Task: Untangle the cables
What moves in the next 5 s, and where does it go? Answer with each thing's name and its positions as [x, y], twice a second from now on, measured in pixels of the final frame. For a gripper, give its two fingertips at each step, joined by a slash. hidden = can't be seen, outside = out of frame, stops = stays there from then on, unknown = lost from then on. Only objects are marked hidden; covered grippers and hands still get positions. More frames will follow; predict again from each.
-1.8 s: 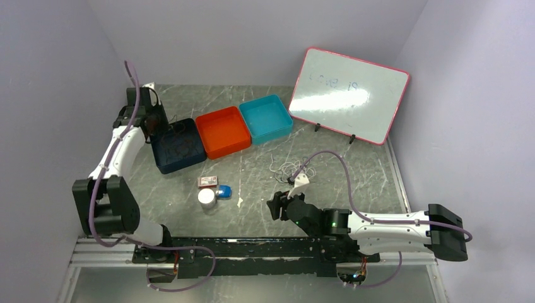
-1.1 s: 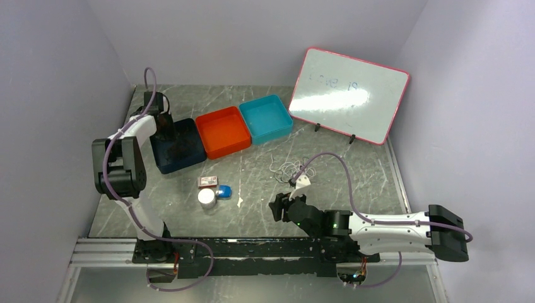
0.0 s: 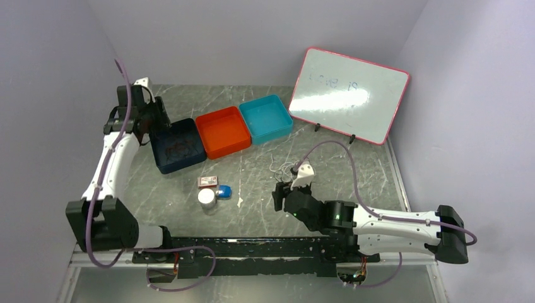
white cable: [288, 171] [288, 171] [288, 171] [294, 175] [297, 175] [266, 174] [249, 174] [256, 174] [263, 173] [258, 170] [254, 177]
white cable: [291, 172] [291, 172] [291, 172] [296, 176] [298, 176] [267, 176] [250, 176] [258, 175] [264, 174] [259, 171] [254, 181]
white cable: [293, 174] [293, 174] [293, 174] [298, 177] [300, 177] [268, 178] [249, 178] [257, 178] [264, 177] [258, 173] [255, 184]
black cable: [292, 173] [292, 173] [292, 173] [293, 174] [293, 173] [269, 172] [254, 171] [260, 168] [265, 165] [263, 162] [262, 168]
robot's left gripper: [157, 125]/[169, 122] [188, 149]/[199, 149] [196, 163]/[207, 161] [196, 162]/[207, 161] [196, 162]/[207, 161] [198, 161]/[208, 160] [207, 150]/[219, 153] [229, 156]/[239, 162] [245, 180]/[252, 184] [249, 177]/[249, 177] [251, 152]/[252, 152]
robot's right gripper: [274, 191]/[291, 187] [283, 165]/[300, 162] [270, 171]/[282, 162] [275, 174]/[281, 166] [277, 170]/[278, 169] [267, 160]/[267, 160] [252, 150]/[252, 150] [253, 144]/[254, 144] [258, 142]/[258, 142] [264, 145]/[265, 145] [284, 161]/[294, 159]

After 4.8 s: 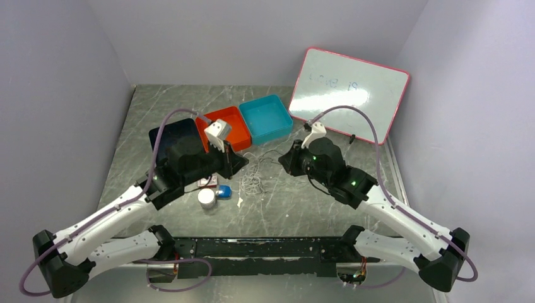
white cable: [253, 177] [256, 178] [258, 177] [258, 174] [265, 162] [269, 135] [257, 117] [229, 107] [175, 100] [135, 108] [117, 131]
white cable: [253, 180] [257, 183] [259, 184] [259, 181] [266, 185] [276, 189] [282, 182] [286, 179] stops
white cable: [253, 183] [257, 186] [259, 186] [259, 184] [267, 188] [277, 193] [284, 188] [290, 185] stops
black cable: [262, 166] [260, 171] [259, 174] [259, 174] [265, 181] [272, 187] [276, 182] [280, 182] stops
robot's left gripper: [248, 160]/[248, 160] [255, 156]/[255, 156] [257, 155]/[257, 155] [259, 155]/[259, 155] [262, 140]/[262, 141] [258, 110]/[258, 110] [246, 68]/[246, 68] [185, 39]/[186, 39] [97, 26]/[97, 26] outside outside
robot's right gripper: [280, 158]/[282, 158] [281, 162]/[291, 155] [257, 173]/[267, 156] [251, 163]/[262, 148] [258, 163]/[262, 158] [266, 169]/[271, 166] [275, 176]/[280, 174] [283, 179]/[288, 177] [288, 182]/[295, 181] [289, 183]/[298, 183] [288, 184]/[300, 183]

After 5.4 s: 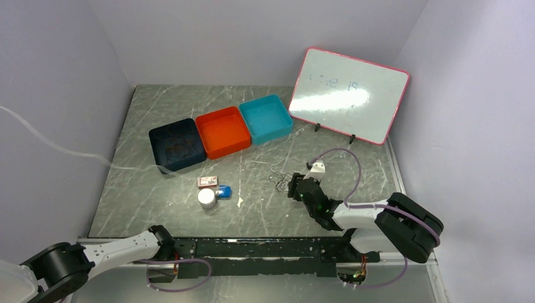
white cable: [84, 153] [40, 72] [83, 79] [126, 87] [153, 92] [155, 92] [157, 95] [172, 114] [218, 117] [225, 118] [223, 120]
robot's left gripper: outside [18, 36]/[18, 36] [90, 38]/[91, 38] [139, 41]/[139, 41] [139, 43]/[140, 44] [140, 46]/[140, 46] [135, 50]/[135, 50] [166, 84]/[166, 84] [214, 123]/[214, 123] [213, 117]/[213, 117] [211, 113]/[211, 113]
robot's right gripper: [290, 183]/[303, 183] [284, 177]/[299, 174] [283, 174]/[299, 167] [255, 177]/[266, 162] [220, 172]/[225, 153] [196, 176]/[198, 157] [197, 166]/[198, 163] [211, 145]/[211, 144] [239, 103]/[239, 103] [238, 97]/[238, 97] [231, 97]/[231, 97]

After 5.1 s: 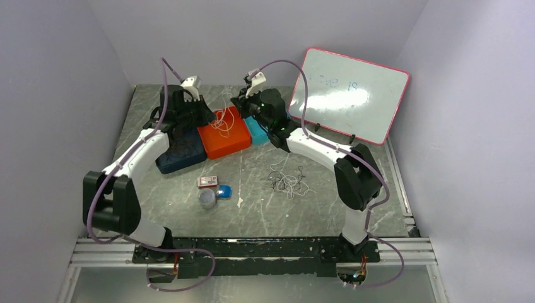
white cable: [222, 121] [229, 125] [227, 126] [220, 132] stops
white cable: [288, 182] [288, 182] [288, 182] [288, 182] [288, 182] [288, 182] [288, 182] [288, 182] [288, 182] [284, 179] [271, 171]
white cable: [293, 185] [293, 185] [293, 185] [293, 185] [293, 185] [293, 185] [293, 185] [292, 185] [291, 185] [286, 183] [272, 176]
black cable: [285, 181] [285, 181] [285, 181] [285, 181] [285, 181] [285, 181] [285, 181] [285, 181] [285, 181] [283, 179] [275, 173]
robot's left gripper: [215, 117]/[216, 117] [219, 127]/[221, 127] [203, 117]/[213, 115] [190, 113]/[202, 113] [186, 130]/[199, 130] [183, 133]/[196, 132] [187, 147]/[198, 146] [210, 174]/[221, 173] [209, 170]/[220, 169] [209, 170]/[220, 169] [217, 147]/[228, 151]
robot's right gripper: [232, 99]/[232, 99] [236, 105]/[236, 105] [235, 109]/[235, 109] [225, 119]/[225, 119] [222, 136]/[228, 132] [226, 123]/[239, 116] [256, 139]/[270, 132] [278, 174]/[291, 173] [279, 182]/[288, 180] [285, 180]/[285, 180] [273, 150]/[273, 150]

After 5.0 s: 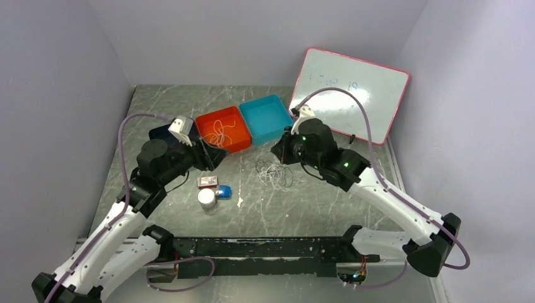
white cable: [271, 171] [268, 169] [266, 167] [266, 165] [272, 164] [276, 154] [288, 140] [319, 113] [360, 93] [388, 97] [361, 112]
white cable: [272, 176] [268, 177] [265, 175] [266, 179] [271, 194] [268, 204] [269, 205] [271, 199] stops
black cable: [275, 173] [273, 175] [272, 177] [270, 182] [271, 197] [270, 209] [269, 211] [272, 210] stops
robot's left gripper: [218, 146]/[228, 150] [248, 147]/[256, 156] [260, 155]/[268, 164] [270, 156]/[275, 161] [273, 185]/[276, 187] [273, 196]/[275, 198] [270, 200]/[273, 202] [266, 204]/[269, 206] [264, 205]/[266, 207] [262, 206]/[263, 207] [255, 189]/[265, 194]
robot's right gripper: [273, 149]/[273, 149] [266, 142]/[267, 142] [263, 140]/[263, 140] [260, 139]/[260, 139] [265, 130]/[265, 130] [279, 103]/[279, 103] [297, 75]/[297, 75] [346, 42]/[347, 42] [393, 31]/[393, 31] [457, 26]/[458, 26] [391, 44]/[392, 44]

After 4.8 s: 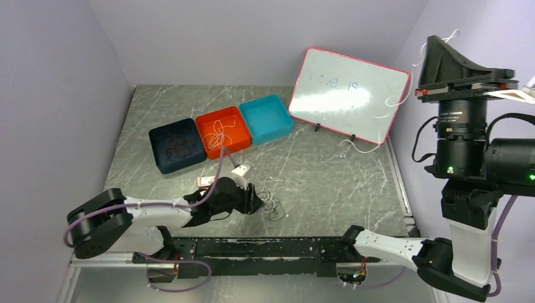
white cable: [397, 105] [318, 121] [277, 117] [238, 108] [224, 112] [227, 122] [227, 129] stops
black cable: [272, 208] [268, 204] [265, 201] stops
robot's left gripper: [258, 199]/[264, 203] [243, 183]/[259, 191] [220, 174]/[237, 180] [203, 174]/[220, 177] [196, 174]/[214, 178] [192, 175]/[210, 177] [191, 176]/[209, 178] [191, 176]/[209, 178] [191, 176]/[209, 178] [192, 176]/[211, 178] [209, 175]/[228, 179]
robot's right gripper: [432, 35]/[433, 35] [341, 52]/[341, 52] [280, 62]/[280, 62] [232, 48]/[232, 48] [222, 46]/[222, 46] [213, 81]/[213, 81] [213, 103]/[213, 103] [218, 126]/[219, 125] [218, 127]/[226, 123] [223, 119]/[234, 113] [257, 139]/[269, 133]

